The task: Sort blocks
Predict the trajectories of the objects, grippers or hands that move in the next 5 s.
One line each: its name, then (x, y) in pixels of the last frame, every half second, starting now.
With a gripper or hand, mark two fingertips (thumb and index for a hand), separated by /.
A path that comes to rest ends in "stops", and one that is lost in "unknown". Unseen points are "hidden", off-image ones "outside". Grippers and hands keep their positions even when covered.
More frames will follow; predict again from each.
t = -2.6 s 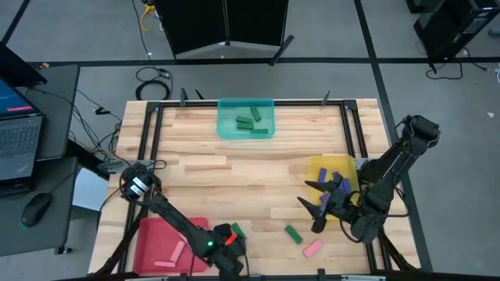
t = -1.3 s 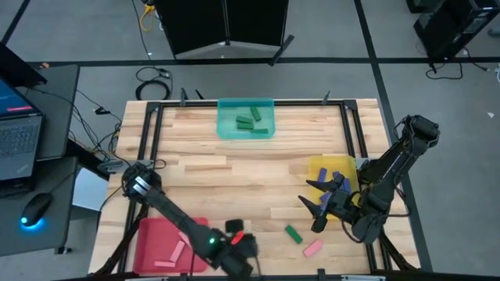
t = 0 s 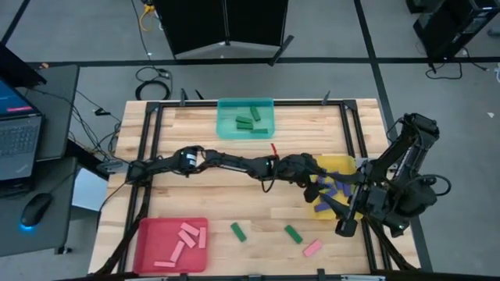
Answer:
pink block: (312, 248) (312, 248) (312, 248) hidden hidden (312, 248) hidden hidden (274, 247) (211, 242) (190, 250)
robot's left gripper: (326, 174)/(329, 186) (332, 177)/(334, 189) (266, 168)/(267, 180) (228, 181)/(229, 194) (211, 183)/(212, 195) (211, 183)/(212, 195) (211, 183)/(212, 195) (211, 183)/(212, 195) (205, 177)/(206, 189) (192, 167)/(191, 178) (194, 169)/(193, 181)
robot's right gripper: (320, 193)/(327, 174) (332, 225)/(336, 203) (295, 260)/(297, 239) (277, 259)/(274, 243) (316, 260)/(313, 244) (315, 258)/(312, 242) (315, 255)/(313, 241) (315, 252)/(314, 246) (271, 250)/(271, 244) (203, 241)/(203, 235) (185, 258)/(183, 241)

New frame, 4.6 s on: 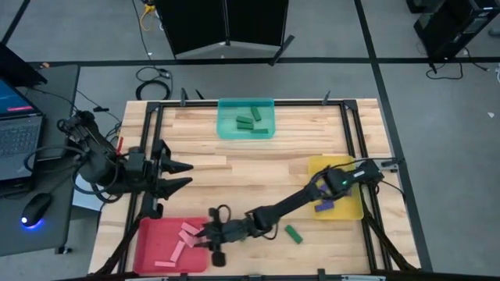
pink block: (198, 241) (190, 252) (188, 261) stops
green block: (238, 232) hidden (238, 232) (238, 232) (238, 232) hidden hidden hidden (245, 123) stops
robot's left gripper: (193, 167)/(192, 179) (195, 170)/(195, 182) (213, 181)/(215, 191) (236, 213)/(233, 226) (241, 222)/(235, 236) (241, 221)/(239, 225) (259, 168)/(259, 173) (244, 112)/(247, 115) (237, 109)/(246, 118) (231, 96)/(237, 107) (222, 123)/(227, 133)
robot's right gripper: (194, 245)/(194, 239) (184, 257)/(182, 237) (226, 207)/(228, 191) (286, 173)/(290, 159) (298, 166)/(302, 150) (299, 162)/(304, 147) (299, 162)/(304, 148) (295, 165)/(300, 152) (285, 170)/(290, 158) (265, 195)/(267, 181) (281, 221)/(285, 206)

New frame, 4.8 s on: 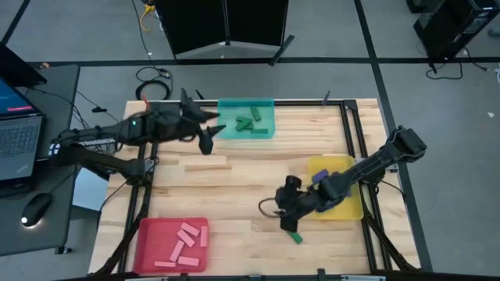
green block: (294, 234) hidden hidden hidden (301, 241) (302, 240) (303, 240) (303, 240) (297, 237) (270, 219) (234, 158)
robot's left gripper: (220, 113)/(226, 124) (223, 132)/(227, 142) (218, 137)/(220, 149) (208, 133)/(209, 145) (208, 133)/(209, 145) (208, 134)/(209, 146) (208, 133)/(209, 146) (208, 133)/(209, 145) (207, 132)/(209, 145) (209, 133)/(211, 146) (204, 131)/(205, 144)
robot's right gripper: (273, 212)/(276, 198) (284, 231)/(290, 215) (288, 235)/(294, 219) (289, 230)/(292, 224) (286, 224)/(287, 221) (296, 245)/(302, 233) (299, 249)/(308, 238) (296, 245)/(307, 237) (301, 241)/(306, 238) (273, 234)/(276, 229) (228, 152)/(231, 147)

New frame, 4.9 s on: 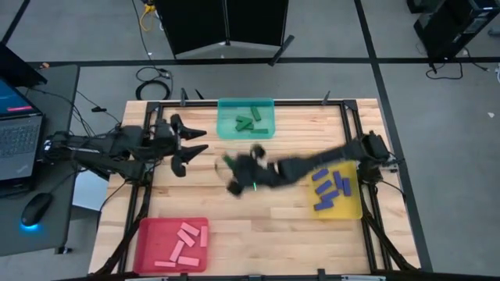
green block: (231, 163) (245, 140) (259, 130) stops
robot's left gripper: (208, 133)/(209, 146) (199, 132)/(200, 145) (195, 134)/(197, 146) (191, 143)/(192, 146) (198, 149)/(198, 149) (196, 150)/(196, 150) (195, 147)/(195, 147) (195, 146)/(195, 146) (195, 145)/(195, 145) (180, 127)/(180, 127) (180, 127)/(180, 127)
robot's right gripper: (230, 169)/(234, 164) (240, 112)/(246, 107) (231, 114)/(238, 105) (276, 134)/(277, 131) (305, 145)/(305, 145) (309, 153)/(309, 153) stops

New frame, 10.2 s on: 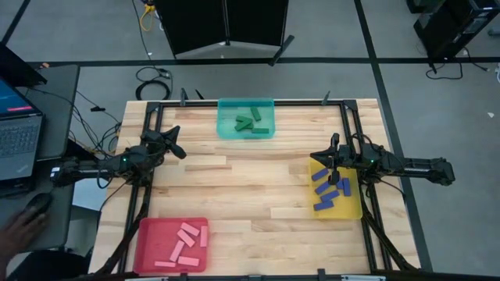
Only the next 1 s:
human hand: (17, 213)/(34, 208) (18, 210)/(34, 198) (16, 211)/(33, 198)

